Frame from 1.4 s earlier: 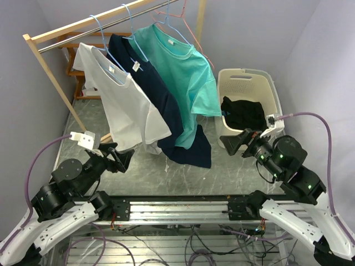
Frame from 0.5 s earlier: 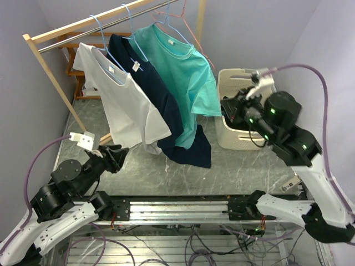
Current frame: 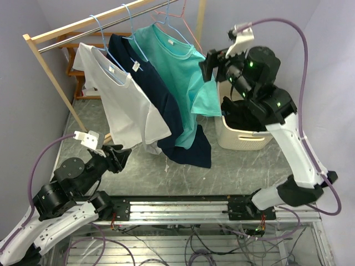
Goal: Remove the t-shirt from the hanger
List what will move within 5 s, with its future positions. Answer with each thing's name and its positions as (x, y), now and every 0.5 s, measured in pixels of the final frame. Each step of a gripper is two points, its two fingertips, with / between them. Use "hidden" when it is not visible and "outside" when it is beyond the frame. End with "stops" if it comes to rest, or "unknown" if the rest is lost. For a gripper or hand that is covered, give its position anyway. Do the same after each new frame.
teal t-shirt: (182, 80) (181, 80) (181, 80) (179, 80) (183, 75) (195, 80) (215, 120) (216, 149) (215, 154) (213, 153) (212, 149)
navy t-shirt: (162, 111) (162, 111) (162, 111) (162, 111) (162, 111) (162, 111) (161, 111) (156, 115) (154, 116) (151, 117) (150, 117)
light blue notched hanger: (172, 39) (171, 39) (171, 38) (170, 37) (180, 33) (197, 38) (214, 86) (201, 121) (198, 125) (195, 126) (192, 122)
light blue plastic hanger: (137, 54) (137, 54) (137, 54) (137, 54) (138, 55) (137, 54) (136, 54) (132, 54) (130, 54) stops
white t-shirt: (123, 102) (123, 102) (123, 102) (123, 102) (123, 102) (123, 102) (122, 102) (117, 101) (114, 100) (112, 99) (111, 99)
robot's left gripper: (122, 144)/(131, 147) (120, 144)/(128, 147) (120, 144)/(128, 147) (120, 144)/(129, 148) (114, 143)/(130, 150) (115, 138)/(132, 149) (149, 98)/(165, 118) (171, 85)/(182, 112) (193, 102)/(196, 124) (197, 121)/(197, 122) (191, 118)/(192, 119)
robot's right gripper: (201, 61)/(220, 56) (197, 50)/(209, 43) (189, 55)/(197, 49) (190, 54)/(190, 54) (200, 50)/(200, 50) (220, 61)/(220, 61) (241, 118)/(241, 118) (234, 146)/(234, 146) (232, 148)/(232, 148) (232, 149)/(233, 149) (236, 153)/(244, 142)

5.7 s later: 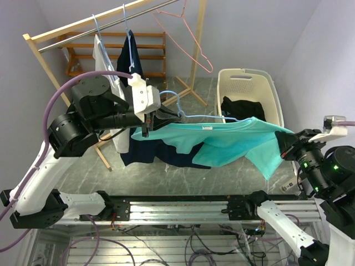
teal t-shirt: (223, 142) (220, 142) (206, 151) (195, 159) (192, 161) (192, 161) (191, 161) (193, 161) (195, 160) stops
navy t-shirt: (150, 117) (152, 117) (152, 116) (152, 115) (151, 115) (151, 115) (153, 115) (156, 114) (159, 113) stops
light blue notched hanger: (191, 117) (201, 113) (201, 125) (201, 143) (202, 147) (203, 148) (207, 149) (217, 148) (227, 146) (241, 133) (225, 101)
white t-shirt: (112, 99) (114, 99) (114, 99) (114, 99) (114, 99) (114, 99) (115, 99) (117, 100) stops
robot's left gripper: (180, 115)/(181, 117) (175, 112)/(176, 113) (189, 118)/(189, 118) (190, 138)/(190, 138) (189, 140)/(189, 141) (190, 140)/(190, 140) (194, 136)/(194, 136) (187, 124)/(191, 136) (148, 119)/(156, 130) (141, 128)/(150, 137) (122, 140)/(131, 147)
robot's right gripper: (279, 129)/(279, 129) (278, 132)/(278, 132) (252, 159)/(256, 148) (219, 133)/(226, 124) (224, 142)/(229, 132) (222, 140)/(224, 137) (224, 145)/(224, 144) (232, 140)/(232, 140) (240, 147)/(240, 147) (254, 134)/(254, 134) (237, 110)/(237, 110)

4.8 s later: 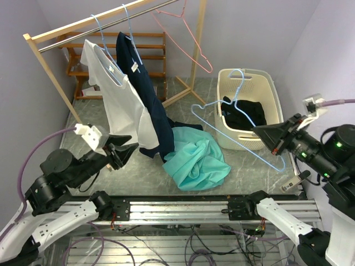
teal t-shirt: (196, 160) (196, 160) (196, 160) (196, 160) (196, 160) (196, 160) (195, 160) (201, 140) (217, 112) (249, 76) (264, 76)
light blue notched hanger: (239, 121) (202, 69) (186, 40) (174, 38) (169, 40) stops
robot's left gripper: (131, 134)/(139, 142) (117, 143)/(125, 149) (126, 144)/(133, 149) (120, 145)/(128, 149) (122, 145)/(130, 149) stops
robot's right gripper: (254, 125)/(254, 125) (218, 74)/(218, 74) (200, 31)/(200, 31) (172, 43)/(172, 43) (194, 90)/(213, 84) (195, 158)/(210, 154) (189, 163)/(204, 161) (189, 143)/(189, 143) (236, 84)/(236, 84) (285, 13)/(285, 13) (304, 23)/(304, 23)

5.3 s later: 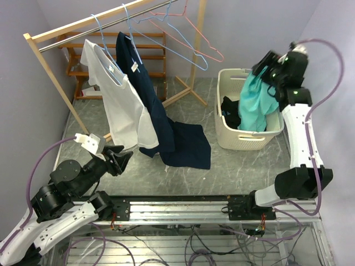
teal t-shirt: (257, 104) (249, 105) stops
navy t-shirt: (161, 113) (161, 113) (161, 113) (161, 112) (162, 111) (164, 106) (163, 94) (183, 122) (204, 149) (201, 163) (199, 171)
light blue plastic hanger: (135, 54) (135, 54) (135, 54) (136, 54) (138, 53) (142, 49) (150, 38) (168, 79) (186, 120) (191, 151) (193, 155)
robot's left gripper: (123, 144)/(133, 150) (121, 145)/(131, 150) (119, 144)/(128, 149) (118, 144)/(128, 149) (118, 144)/(128, 149) (118, 144)/(128, 149) (118, 144)/(128, 149) (117, 144)/(128, 150) (122, 129)/(137, 147) (171, 124)/(179, 147) (179, 127)/(182, 153)
robot's right gripper: (254, 68)/(266, 74) (198, 90)/(203, 88) (158, 81)/(169, 73) (143, 71)/(156, 63) (148, 71)/(156, 66) (155, 67)/(155, 67) (163, 57)/(163, 57) (183, 75)/(183, 75) (211, 134)/(211, 134) (228, 168)/(228, 168) (223, 170)/(223, 170)

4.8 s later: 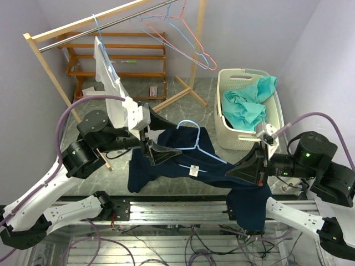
navy t-shirt: (200, 171) (198, 171) (194, 170) (190, 168) (187, 163) (185, 164) (173, 173) (172, 178) (175, 179) stops
light blue plastic hanger: (195, 155) (189, 155) (184, 153) (178, 154) (170, 149) (173, 148) (176, 149) (180, 151) (185, 152) (204, 146) (210, 133)
white t-shirt: (116, 103) (117, 103) (117, 103) (117, 103) (121, 104) stops
robot's left gripper: (177, 125)/(182, 151) (188, 130)/(189, 153) (190, 145)/(190, 146) (181, 147)/(181, 148) (167, 143)/(167, 144) (154, 140)/(155, 141) (167, 140)/(167, 141) (179, 143)/(179, 144) (184, 145)/(184, 146) (175, 136)/(177, 148) (121, 135)/(128, 142)
robot's right gripper: (226, 170)/(226, 170) (219, 168)/(219, 168) (216, 165)/(216, 165) (226, 169)/(229, 159) (237, 153)/(237, 153) (278, 141)/(278, 141) (227, 167)/(229, 158) (232, 162)/(234, 149) (210, 155)/(211, 153) (228, 156)/(228, 156) (234, 147)/(234, 147)

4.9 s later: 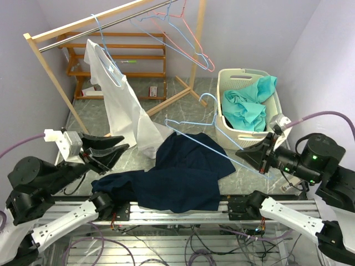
navy t-shirt: (175, 179) (175, 179) (175, 179) (175, 179) (175, 179) (175, 179) (175, 179) (174, 176) (202, 128) (228, 89) (258, 71)
light blue notched hanger: (171, 37) (169, 38) (170, 37) (168, 39) (165, 42) (166, 42) (168, 41) (169, 42) (172, 41) (167, 42) (172, 41)
light blue plastic hanger: (214, 137) (182, 98) (161, 45) (160, 44) (157, 46) (157, 47) (159, 46) (160, 46) (161, 45) (158, 46) (163, 45)
white t-shirt: (124, 105) (124, 105) (124, 105) (124, 105) (124, 105) (124, 105) (124, 105) (124, 105) (123, 104) (130, 101) (129, 99)
robot's left gripper: (123, 134)/(129, 142) (108, 145)/(115, 148) (106, 146)/(115, 150) (106, 146)/(115, 149) (105, 146)/(114, 149) (103, 146)/(112, 148) stops
robot's right gripper: (236, 150)/(236, 150) (191, 107)/(191, 107) (170, 55)/(170, 55) (163, 60)/(168, 59) (178, 115)/(187, 108) (173, 184)/(183, 171) (170, 189)/(180, 177) (175, 178)/(175, 178) (224, 87)/(224, 87) (254, 29)/(254, 29) outside

